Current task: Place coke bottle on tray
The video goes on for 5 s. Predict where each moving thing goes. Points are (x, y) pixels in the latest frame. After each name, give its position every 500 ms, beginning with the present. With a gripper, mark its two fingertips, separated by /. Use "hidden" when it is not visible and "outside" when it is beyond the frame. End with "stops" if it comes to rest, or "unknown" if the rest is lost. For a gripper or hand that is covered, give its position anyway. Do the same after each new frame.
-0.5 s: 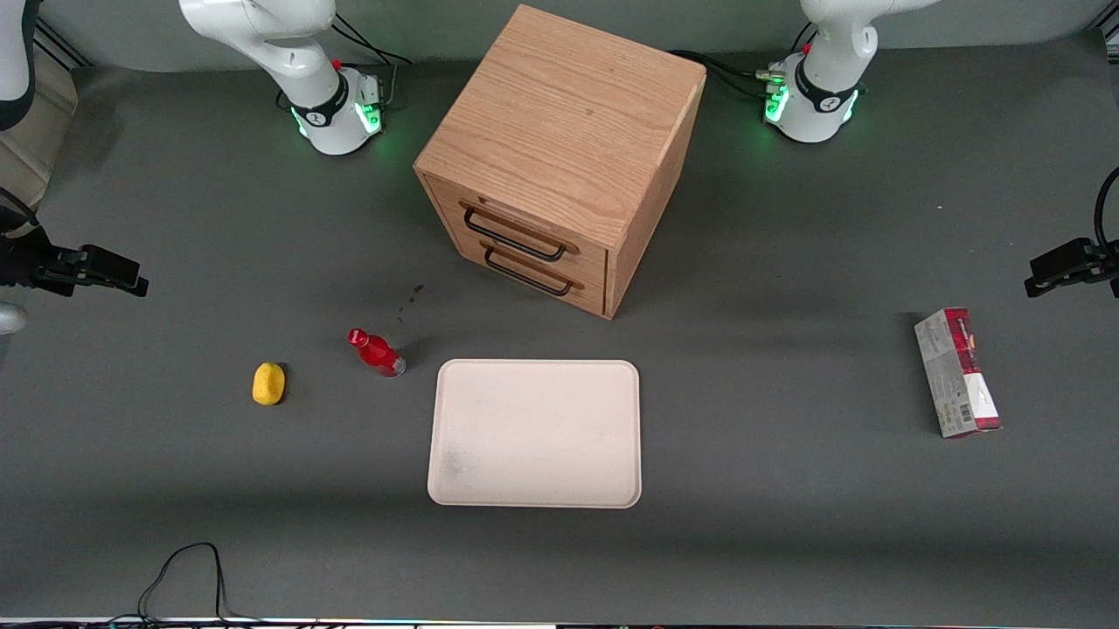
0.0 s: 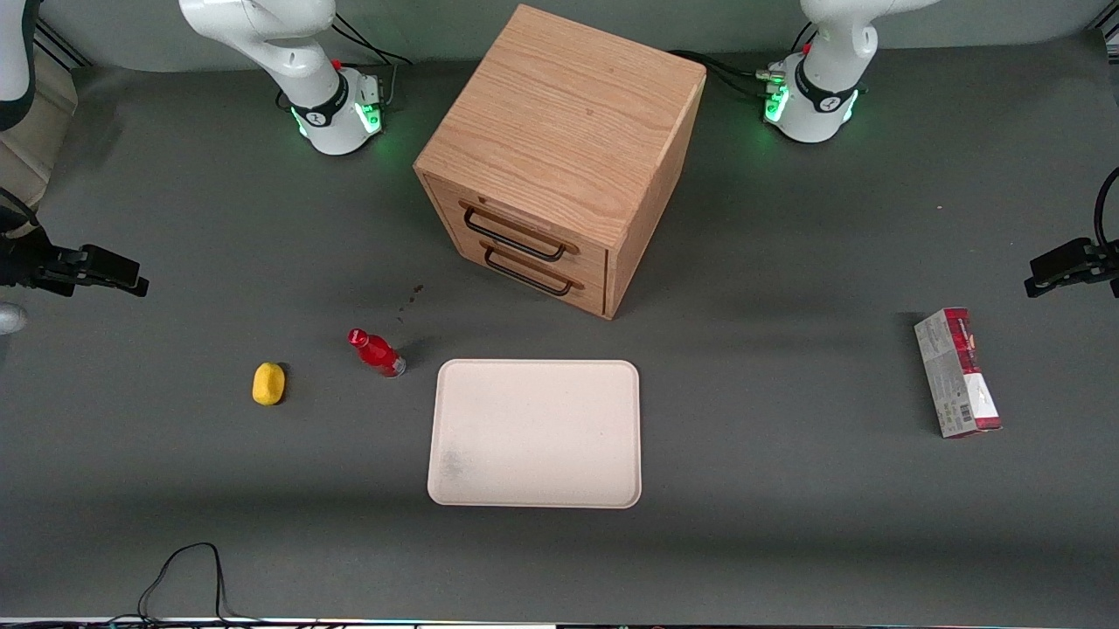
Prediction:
red coke bottle: (376, 353) (376, 353) (376, 353) (376, 353) (376, 353) (376, 353) (376, 353) (376, 353) (376, 353) (367, 348) (352, 340)
gripper: (77, 290)/(144, 290) (77, 290)/(144, 290) (84, 292)/(151, 292) (199, 305)/(265, 302) (247, 303)/(311, 298) (282, 322)/(339, 318) (324, 342)/(375, 338) (333, 348)/(382, 345) (333, 348)/(382, 345) (340, 345)/(378, 342) (350, 342)/(367, 341)

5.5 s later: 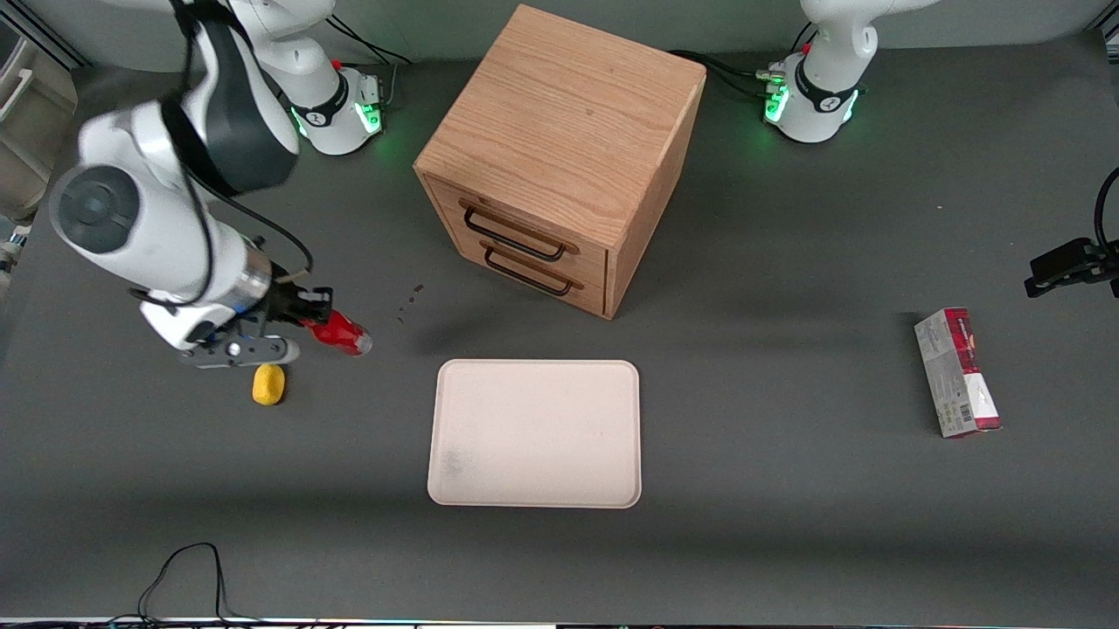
red coke bottle: (337, 332) (353, 351) (368, 371) (384, 390) (412, 412) (431, 431) (446, 448) stops
gripper: (302, 318)/(322, 317) (241, 266)/(264, 264) (271, 297)/(295, 294) (345, 376)/(368, 372) (385, 400)/(406, 396) (416, 436)/(435, 433) (427, 448)/(445, 444) (417, 451)/(453, 445) (343, 381)/(406, 371) (199, 313)/(268, 311) (130, 276)/(195, 272)

